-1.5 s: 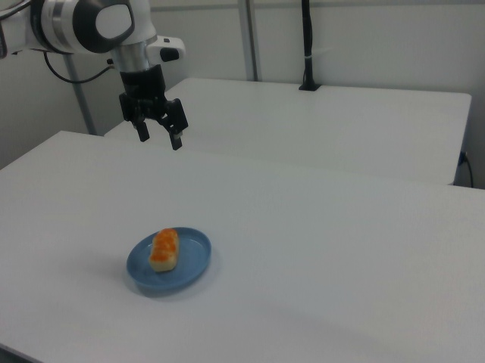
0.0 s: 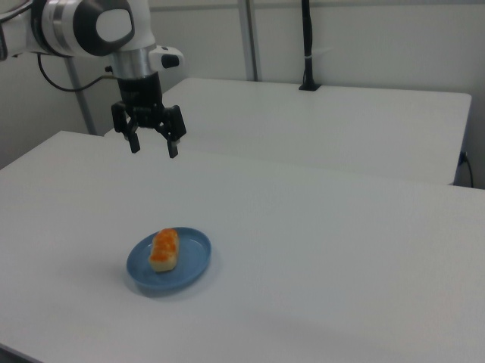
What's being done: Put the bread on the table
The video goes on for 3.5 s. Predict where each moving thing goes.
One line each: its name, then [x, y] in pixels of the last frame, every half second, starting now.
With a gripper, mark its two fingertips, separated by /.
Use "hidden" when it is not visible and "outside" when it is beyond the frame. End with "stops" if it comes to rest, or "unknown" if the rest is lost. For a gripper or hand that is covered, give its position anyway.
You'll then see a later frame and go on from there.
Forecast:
orange-topped bread loaf: [164, 250] [164, 250] [164, 250] [164, 248] [161, 203] [176, 189] [195, 184] [202, 202]
gripper: [174, 156]/[140, 152] [184, 206]/[149, 208] [186, 244]/[151, 247] [179, 250]/[157, 251] [173, 213]/[155, 213] [181, 170]/[163, 170] [206, 189]/[189, 186] [209, 193]/[183, 189]

